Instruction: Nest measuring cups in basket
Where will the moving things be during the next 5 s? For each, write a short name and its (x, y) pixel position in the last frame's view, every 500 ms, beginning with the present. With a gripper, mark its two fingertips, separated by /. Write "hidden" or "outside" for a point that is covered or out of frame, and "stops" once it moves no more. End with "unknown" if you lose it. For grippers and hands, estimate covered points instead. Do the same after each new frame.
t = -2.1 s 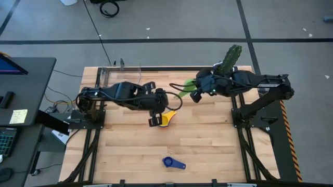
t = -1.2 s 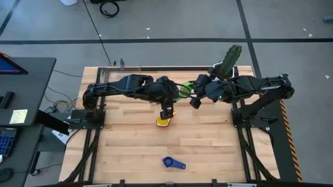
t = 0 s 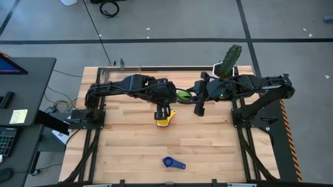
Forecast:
green measuring cup: (181, 96) (177, 98) (174, 98) (171, 100) (169, 108) (166, 115) (162, 119) (162, 121) (163, 120) (163, 116) (163, 119)
robot's left gripper: (169, 101)/(169, 102) (164, 102)/(164, 103) (163, 103)/(163, 104) (158, 103)/(158, 104) (158, 109)/(158, 109) (152, 120)/(152, 120) (147, 121)/(146, 121) (156, 127)/(156, 127) (146, 125)/(146, 125) (152, 121)/(152, 121) (149, 127)/(149, 127)
robot's right gripper: (185, 98)/(186, 93) (185, 103)/(185, 97) (183, 103)/(183, 97) (181, 104)/(181, 96) (186, 100)/(186, 91) (190, 98)/(190, 89) stops

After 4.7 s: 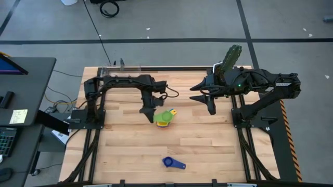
robot's left gripper: (152, 124)/(152, 124) (152, 127)/(152, 127) (150, 127)/(150, 127) (150, 125)/(150, 125) (150, 127)/(150, 127) (150, 126)/(150, 127) (150, 127)/(150, 128) (151, 125)/(151, 126) (151, 125)/(151, 126) (146, 124)/(147, 126) (143, 117)/(143, 118)

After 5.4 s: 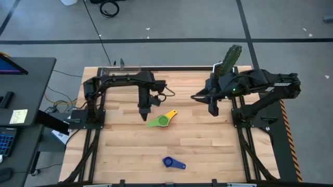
robot's left gripper: (144, 120)/(145, 121) (145, 133)/(145, 133) (151, 125)/(151, 125) (150, 129)/(150, 129) (147, 132)/(147, 132) (147, 131)/(147, 132) (150, 129)/(150, 129) (151, 121)/(151, 121) (152, 112)/(152, 112) (153, 110)/(153, 110) (152, 116)/(152, 116)
robot's right gripper: (195, 100)/(196, 95) (201, 105)/(201, 105) (205, 112)/(205, 112) (195, 112)/(195, 112) (184, 118)/(184, 118) (176, 124)/(176, 124) (175, 123)/(176, 122) stops

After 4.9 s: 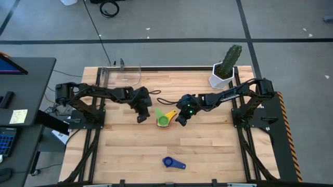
robot's left gripper: (149, 116)/(149, 116) (152, 116)/(152, 116) (160, 109)/(160, 109) (166, 107)/(166, 107) (161, 103)/(161, 103) (163, 108)/(163, 109) (164, 111)/(164, 111) (167, 111)/(167, 111) (166, 111)/(166, 111) (166, 110)/(166, 110) (158, 95)/(158, 95)
robot's right gripper: (175, 121)/(175, 121) (175, 121)/(175, 121) (175, 121)/(176, 121) (176, 121)/(176, 121) (176, 121)/(176, 121) (175, 121)/(175, 121) (175, 120)/(175, 120) (175, 119)/(175, 119) (175, 119)/(175, 119) (175, 120)/(175, 120) (192, 119)/(192, 119)

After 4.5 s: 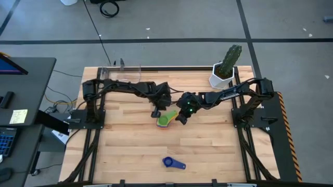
robot's left gripper: (166, 110)/(166, 110) (158, 95)/(158, 95) (153, 109)/(153, 109) (147, 128)/(147, 129) (148, 139)/(148, 139) (154, 153)/(155, 156) (165, 159)/(163, 163) (165, 161)/(163, 165) (166, 163)/(164, 167) stops
robot's right gripper: (175, 120)/(175, 120) (192, 119)/(192, 119) (213, 125)/(213, 125) (212, 130)/(212, 130) (210, 132)/(210, 132) (212, 136)/(212, 135) stops

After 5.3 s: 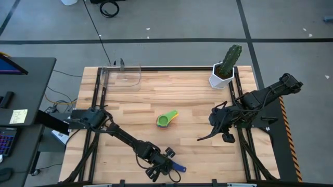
dark blue measuring cup: (174, 166) (177, 158) (175, 132) (170, 115) (167, 117) hidden hidden (163, 118) stops
robot's left gripper: (167, 166)/(164, 169) (172, 164)/(171, 164) (174, 136)/(175, 136) (167, 121)/(167, 122) (165, 122)/(165, 122) (164, 123)/(165, 124) (162, 121)/(163, 124) (158, 108)/(159, 112) (139, 91)/(140, 94) (138, 109)/(138, 112) (149, 107)/(148, 110)
robot's right gripper: (212, 135)/(212, 135) (212, 135)/(212, 135) (212, 135)/(212, 135) (212, 135)/(212, 135) (212, 135)/(212, 135) (212, 135)/(212, 135) (212, 135)/(212, 135) (209, 130)/(209, 130) (194, 121)/(194, 121) (183, 121)/(183, 121) (176, 127)/(176, 127)

